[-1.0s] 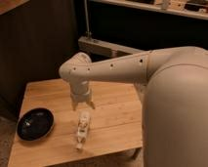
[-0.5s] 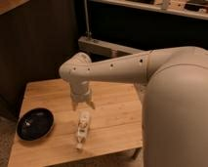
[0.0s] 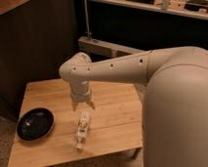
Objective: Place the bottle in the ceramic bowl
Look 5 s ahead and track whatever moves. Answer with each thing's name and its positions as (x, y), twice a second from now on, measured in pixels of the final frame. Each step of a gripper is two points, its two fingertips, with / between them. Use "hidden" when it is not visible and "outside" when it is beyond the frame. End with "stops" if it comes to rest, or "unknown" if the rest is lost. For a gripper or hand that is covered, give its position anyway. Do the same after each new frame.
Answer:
clear plastic bottle with white cap: (83, 129) (83, 129) (83, 129) (83, 129) (83, 129) (83, 129) (83, 129) (83, 129) (83, 129) (82, 130) (77, 124)
robot's right gripper: (73, 108)/(94, 106) (73, 108)/(94, 106) (73, 109)/(94, 107) (73, 109)/(94, 107) (73, 107)/(93, 105) (73, 105)/(93, 105) (73, 111)/(92, 112) (73, 116)/(91, 118) (73, 120)/(91, 122) (75, 122)/(86, 123) (79, 116)/(80, 116)

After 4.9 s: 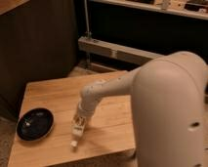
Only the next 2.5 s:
clear plastic bottle with white cap: (79, 125) (69, 116) (59, 112) (50, 110) (45, 113) (39, 115)
robot's right gripper: (79, 118)/(81, 118) (71, 110)/(72, 111) (63, 106)/(64, 107) (50, 104)/(51, 104) (42, 106)/(45, 108) (30, 107)/(46, 110)

